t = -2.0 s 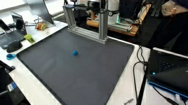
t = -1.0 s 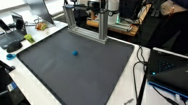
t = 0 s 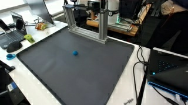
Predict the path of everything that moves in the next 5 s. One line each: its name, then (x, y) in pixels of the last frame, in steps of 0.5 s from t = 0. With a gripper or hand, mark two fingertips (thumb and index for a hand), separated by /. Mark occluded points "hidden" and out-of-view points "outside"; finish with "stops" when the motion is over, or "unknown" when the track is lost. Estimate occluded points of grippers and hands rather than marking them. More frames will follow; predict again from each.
gripper: outside (87, 0)/(97, 2) (87, 1)/(97, 2) (87, 1)/(97, 3) (87, 3)/(97, 5) (88, 4)/(97, 6) (87, 4)/(97, 6) (89, 6)/(96, 7) stops

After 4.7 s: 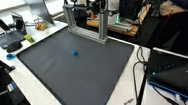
wooden roller with handle: (93, 19) (93, 19) (92, 19) (88, 19) (81, 22) (73, 30) (72, 34) (72, 40) (74, 45) (74, 46) (73, 47)
gripper: (88, 6)/(96, 8) (90, 7)/(95, 8) (89, 7)/(94, 8) (86, 5)/(91, 7) (77, 5)/(83, 6) (69, 14)/(74, 16) (67, 19)/(72, 21) (68, 27)/(73, 29) (70, 33)/(74, 36) (71, 35)/(75, 37) (70, 35)/(74, 38)

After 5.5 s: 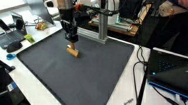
wooden roller with handle: (73, 49) (73, 49) (73, 49) (73, 49) (75, 49) (73, 50) (73, 51) (78, 47) (78, 47) (77, 48) (75, 49)
blue play dough: hidden hidden hidden (74, 54) (75, 54) hidden (76, 53) (78, 50) (77, 51) (76, 53) (75, 54)
human hand: (180, 2)/(185, 6) (179, 3)/(185, 7) (179, 4)/(185, 9) (178, 5)/(185, 11) (178, 5)/(185, 11) (178, 4)/(185, 10) (178, 3)/(185, 8) (178, 4)/(184, 9) (179, 3)/(185, 7) outside outside
gripper: (69, 37)/(73, 39) (69, 38)/(73, 40) (69, 38)/(73, 40) (70, 38)/(74, 40) (71, 37)/(75, 40) (69, 38)/(73, 41) (69, 40)/(73, 42) (72, 37)/(77, 39) (73, 38)/(77, 40) (72, 38)/(76, 41) (67, 39)/(71, 41)

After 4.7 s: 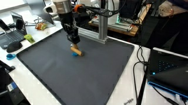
wooden roller with handle: (76, 48) (74, 49) (72, 50) (73, 50) (74, 50) (74, 49) (76, 48) (77, 45) (77, 40) (76, 34) (74, 28)
human hand: outside outside outside (181, 1)/(186, 3) (179, 3)/(185, 6) (179, 3)/(185, 8) (179, 3)/(185, 7) (180, 2)/(186, 6) outside outside outside
gripper: (71, 38)/(75, 40) (67, 40)/(70, 43) (68, 39)/(72, 41) (69, 38)/(73, 41) (70, 38)/(74, 41) (70, 38)/(74, 40) (71, 38)/(75, 40) (74, 37)/(78, 39) (75, 34)/(79, 36) (68, 13)/(74, 14) (67, 12)/(75, 12)

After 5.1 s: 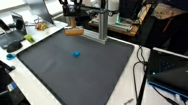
wooden roller with handle: (73, 27) (75, 29) (79, 36) (77, 41) (75, 45) (75, 47) stops
human hand: outside outside (176, 2)/(182, 3) (178, 3)/(180, 7) (180, 4)/(178, 12) (176, 5)/(175, 13) (174, 8)/(173, 15) (175, 8)/(174, 16) (173, 9)/(171, 17) (170, 9)/(168, 18) (167, 10)/(165, 19)
gripper: (68, 13)/(76, 13) (70, 15)/(77, 15) (75, 26)/(81, 24) (72, 34)/(78, 32) (70, 37)/(76, 35) (70, 40)/(76, 38) stops

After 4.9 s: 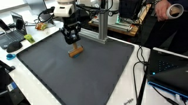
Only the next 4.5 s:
human hand: (168, 10)/(165, 19) (166, 10)/(163, 19) (165, 10)/(161, 20) (166, 10)/(163, 20) (170, 10)/(167, 19) (173, 9)/(171, 18) (174, 9)/(172, 18) (170, 10)/(167, 19) (166, 10)/(164, 19) (170, 10)/(168, 19)

